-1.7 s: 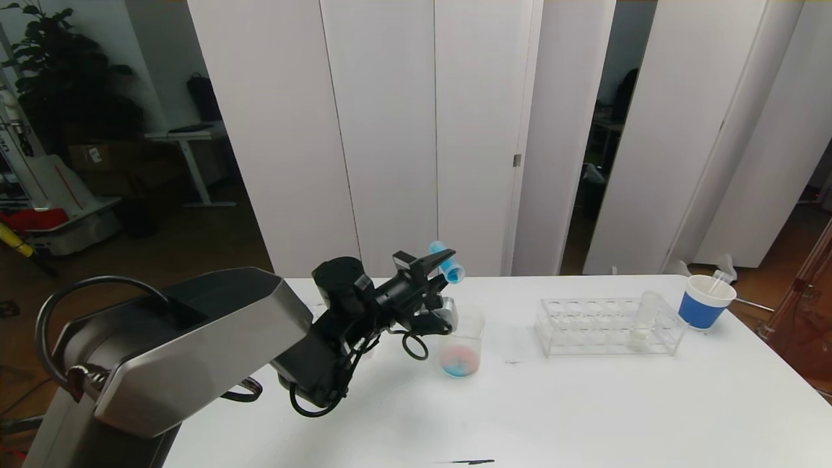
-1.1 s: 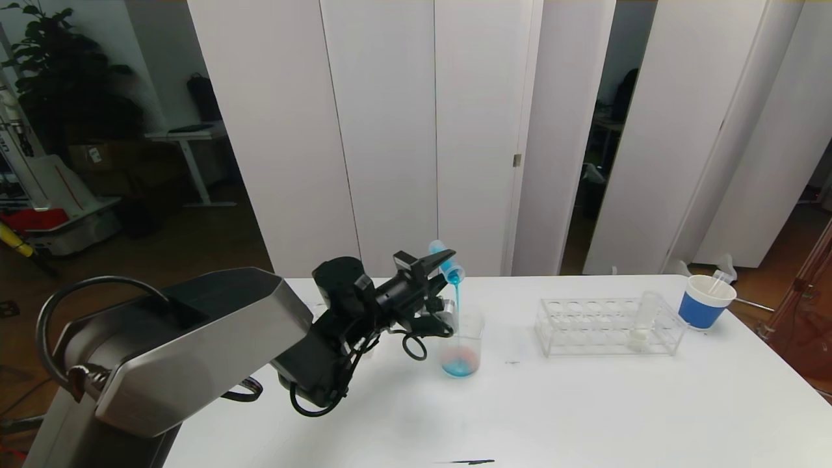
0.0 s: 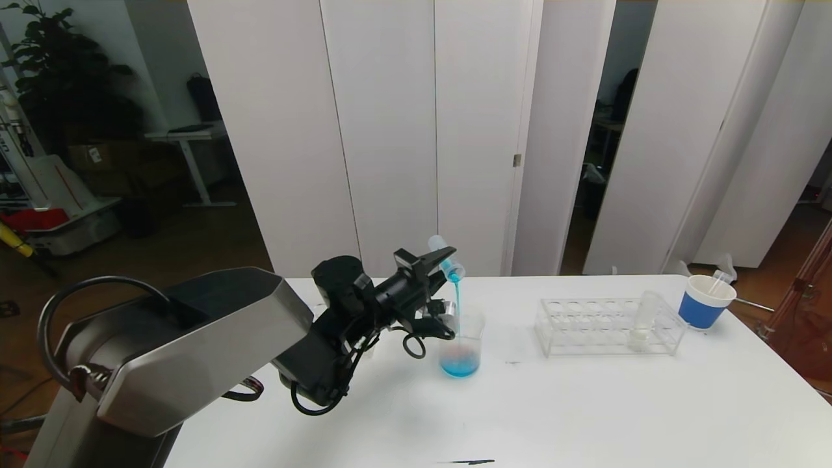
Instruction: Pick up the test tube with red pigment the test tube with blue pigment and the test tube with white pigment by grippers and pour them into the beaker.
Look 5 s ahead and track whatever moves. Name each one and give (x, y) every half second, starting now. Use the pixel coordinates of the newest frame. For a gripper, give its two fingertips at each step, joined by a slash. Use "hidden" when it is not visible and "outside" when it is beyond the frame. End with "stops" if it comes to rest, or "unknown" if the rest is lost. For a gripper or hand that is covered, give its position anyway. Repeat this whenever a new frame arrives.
test tube with blue pigment: (446, 259) (446, 257) (445, 255) (442, 248) hidden hidden (224, 250) (208, 268) (187, 247) hidden hidden
left gripper: (456, 248)/(443, 273) (456, 247)/(443, 272) (456, 246)/(443, 271) (447, 236)/(434, 261) (362, 228)/(371, 240) (278, 222)/(307, 222) (208, 244)/(239, 244) (191, 260)/(225, 257) (168, 241)/(204, 231) (155, 228)/(188, 220) (173, 249)/(206, 243)

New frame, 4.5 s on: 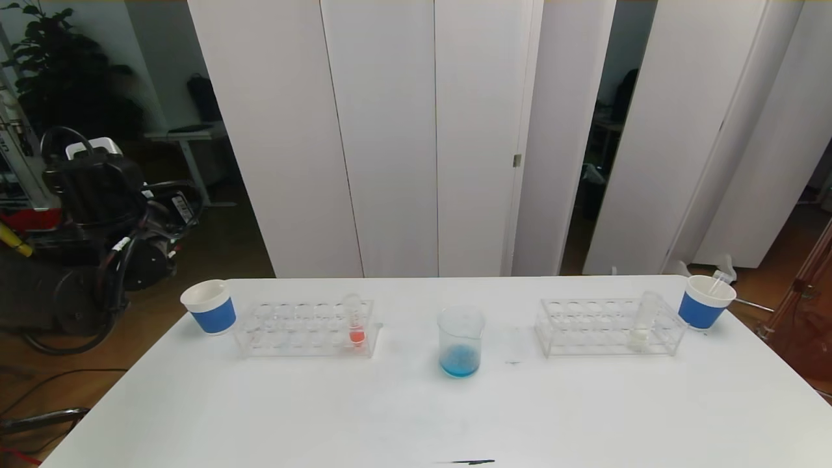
left gripper: (153, 226)/(187, 218) (172, 247)/(205, 242) (190, 268)/(223, 265) (201, 283)/(232, 281) (205, 294)/(235, 291) (181, 288)/(232, 283) (116, 303)/(186, 298) (42, 340)/(120, 333) (6, 403)/(69, 382) outside outside

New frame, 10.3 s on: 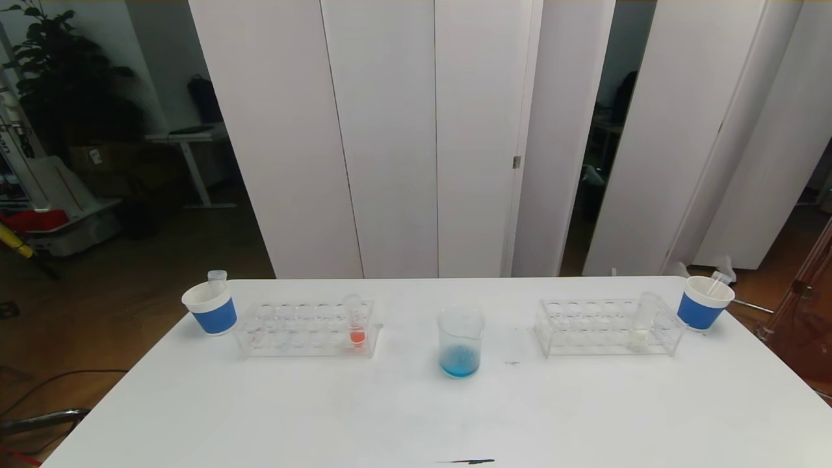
left gripper: outside (13, 226)/(117, 222) (163, 229)/(252, 231) (242, 286)/(317, 292) (273, 317)/(343, 322) (293, 318)/(358, 321) (308, 315)/(369, 315) (318, 309)/(373, 308) (325, 306)/(375, 304) (331, 306)/(374, 304) (340, 306)/(367, 304)

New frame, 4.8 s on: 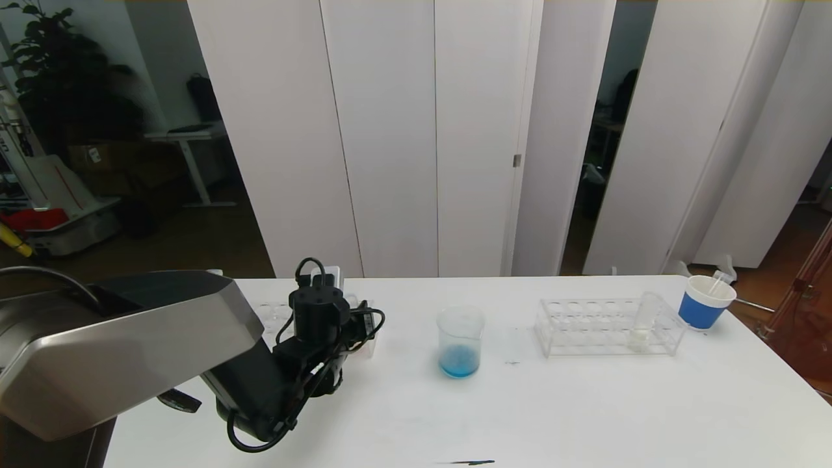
test tube with red pigment: (355, 322) (355, 322) (352, 316) (344, 299) (319, 272) (295, 244) (338, 239) (397, 236) (430, 250) (437, 258) (440, 266)
left gripper: (334, 306)/(373, 304) (341, 306)/(367, 303) (339, 298)/(364, 295) (330, 282)/(358, 279) (306, 254)/(335, 251) (283, 224)/(314, 219) (328, 224)/(359, 217) (389, 218)/(420, 216) (429, 236)/(456, 242) (443, 242)/(460, 255) (452, 245)/(460, 266)

